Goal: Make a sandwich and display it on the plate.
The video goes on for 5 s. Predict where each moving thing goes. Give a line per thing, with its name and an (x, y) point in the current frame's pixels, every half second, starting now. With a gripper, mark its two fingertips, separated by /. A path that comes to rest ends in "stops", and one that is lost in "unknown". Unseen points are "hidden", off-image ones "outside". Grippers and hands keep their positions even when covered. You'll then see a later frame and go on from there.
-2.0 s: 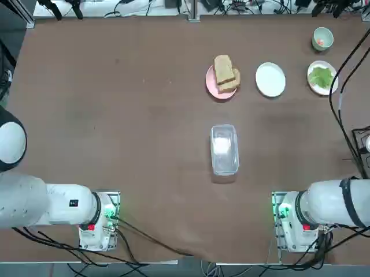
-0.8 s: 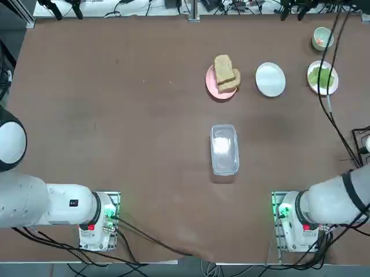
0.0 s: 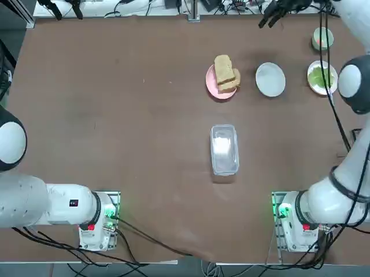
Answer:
right gripper: (260, 27)/(270, 27) (242, 37)/(250, 37) (228, 46)/(235, 46) (225, 48)/(231, 49) (223, 50)/(230, 52) (222, 53)/(229, 54) (222, 55)/(228, 57) (221, 58)/(227, 59) (221, 59)/(225, 60) (221, 58)/(223, 59) (222, 52)/(223, 53)

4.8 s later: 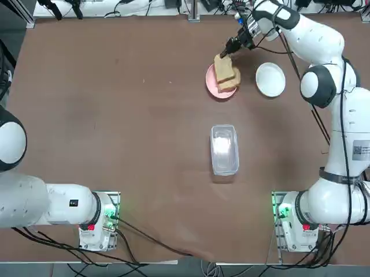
bread slice: (224, 68) (226, 61) (235, 59) (250, 61) (265, 62) (270, 66) (272, 70) (272, 74) stops
right gripper: (221, 57)/(223, 58) (222, 48)/(224, 49) (231, 44)/(233, 45) (246, 46)/(248, 47) (262, 48)/(263, 49) (267, 52)/(269, 53) (269, 57)/(271, 58) (270, 60)/(271, 61) stops

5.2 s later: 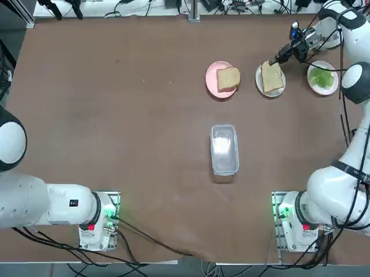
right gripper: (269, 63)/(271, 65) (269, 64)/(271, 65) (271, 63)/(272, 65) (275, 56)/(276, 61) (280, 44)/(281, 50) (291, 29)/(293, 36) (302, 24)/(308, 28) (314, 27)/(325, 29) (314, 35)/(327, 31) (311, 42)/(322, 37) (310, 47)/(317, 43)

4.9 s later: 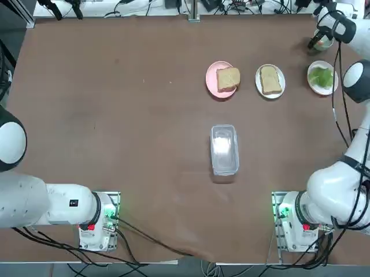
small green bowl: (323, 39) (323, 38) (326, 35) (315, 25) (291, 36) (282, 48) (272, 61) (269, 64) (269, 65) stops
right gripper: (309, 47)/(317, 42) (312, 47)/(316, 44) (316, 43)/(319, 41) (303, 30)/(306, 28) (280, 35)/(283, 33) (273, 45)/(275, 44) (265, 55)/(268, 54) (263, 55)/(266, 55) (265, 54)/(267, 56) stops

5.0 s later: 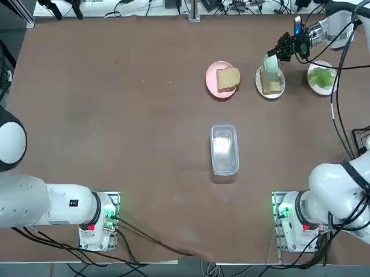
small green bowl: (271, 67) (271, 68) (272, 68) (273, 68) (274, 68) (274, 66) (273, 65) (272, 65) (272, 66) (274, 59) (287, 46)
right gripper: (268, 55)/(269, 57) (270, 56)/(271, 58) (272, 57)/(272, 59) (273, 56)/(274, 59) (275, 57)/(276, 59) (276, 57)/(276, 59) (276, 57)/(276, 59) (276, 56)/(276, 58) (276, 58)/(276, 60) (278, 51)/(278, 53) (289, 39)/(289, 41)

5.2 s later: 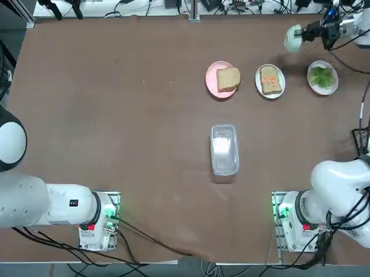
small green bowl: (293, 39) (301, 37) (318, 37) (325, 38) (321, 40) (317, 43) stops
right gripper: (294, 33)/(295, 35) (298, 35)/(300, 36) (309, 40)/(312, 39) (314, 44)/(317, 42) (311, 47)/(314, 45) (308, 48)/(313, 45) (314, 45)/(325, 39) (321, 49)/(335, 43) (324, 66)/(337, 61) (321, 74)/(334, 70) (322, 79)/(335, 74)

